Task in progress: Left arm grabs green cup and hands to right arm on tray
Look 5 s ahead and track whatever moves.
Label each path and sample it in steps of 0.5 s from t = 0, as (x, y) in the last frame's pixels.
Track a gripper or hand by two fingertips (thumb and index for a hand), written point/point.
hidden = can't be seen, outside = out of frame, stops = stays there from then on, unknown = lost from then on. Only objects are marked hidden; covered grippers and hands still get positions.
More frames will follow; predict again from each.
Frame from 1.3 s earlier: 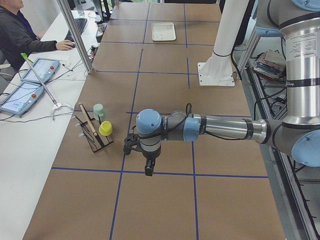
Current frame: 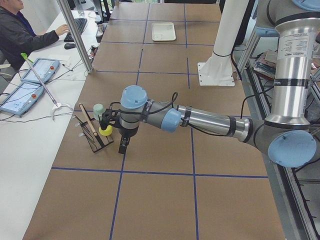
left gripper: (122, 154)/(123, 150) (114, 140)/(115, 136) (106, 126)/(108, 122) (98, 112)/(100, 108) (98, 113)/(99, 109) (98, 114)/(99, 110) (99, 115)/(101, 111) (98, 115)/(100, 111) stops
human hand on the right: (67, 28)/(70, 26) (68, 33)/(71, 32) (69, 38)/(73, 38) (70, 42)/(74, 44) (70, 43)/(74, 44) (70, 43)/(74, 44) (69, 32)/(72, 33) (76, 25)/(79, 25) (80, 22)/(84, 22) (79, 22)/(83, 22) (67, 28)/(71, 28)

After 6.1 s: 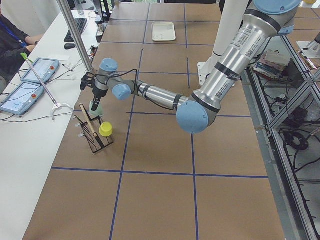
pale green cup: (96, 109) (104, 92) (111, 82) (118, 76) (125, 68) (143, 52) (158, 38) (161, 35) (163, 34) stops
left gripper: (94, 110)/(95, 108) (103, 95)/(104, 92) (111, 85)/(112, 82) (119, 79)/(119, 76) (127, 72)/(127, 69) (141, 53)/(142, 53) (153, 36)/(156, 39) (156, 34)/(159, 36) (158, 33)/(161, 36) stops
right gripper: outside outside outside outside (151, 24)/(152, 22) (159, 29)/(161, 27) (166, 32)/(168, 30) stops

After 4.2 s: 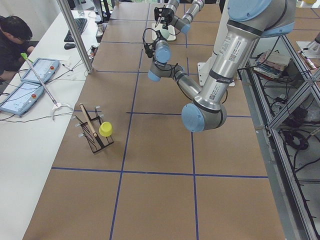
pale green cup: (164, 34) (165, 35) (165, 35) (166, 35) (166, 35) (166, 35) (166, 35) (166, 35) (164, 39) (161, 42) (158, 38)
left gripper: (159, 34)/(162, 36) (159, 34)/(162, 36) (160, 34)/(162, 36) (160, 34)/(162, 37) (160, 34)/(162, 37) (160, 34)/(163, 37) (160, 34)/(163, 38) (159, 35)/(163, 39) (149, 50)/(152, 52) (141, 66)/(144, 66) (141, 84)/(143, 82)
right gripper: (164, 31)/(166, 28) (165, 31)/(166, 28) (165, 31)/(167, 29) (165, 32)/(167, 29) (165, 32)/(166, 29) (165, 32)/(166, 30) (165, 32)/(166, 30) (165, 32)/(166, 30) (163, 36)/(164, 34) (160, 39)/(161, 37) (157, 36)/(158, 34)

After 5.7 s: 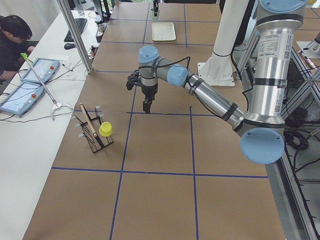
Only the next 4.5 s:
pale green cup: (155, 16) (158, 13) (161, 10) (162, 12) (162, 19) (162, 25) stops
left gripper: (146, 113)/(147, 110) (151, 133)/(152, 130) (156, 153)/(157, 149) (158, 162)/(159, 159) (158, 161)/(159, 158) (158, 160)/(159, 157) (158, 161)/(159, 158) (158, 162)/(159, 159) (158, 165)/(159, 161) (159, 171)/(160, 167)
right gripper: (155, 16)/(155, 14) (158, 14)/(158, 12) (161, 12)/(161, 10) (163, 14)/(163, 12) (163, 20)/(163, 18) (163, 26)/(163, 24) outside outside outside outside

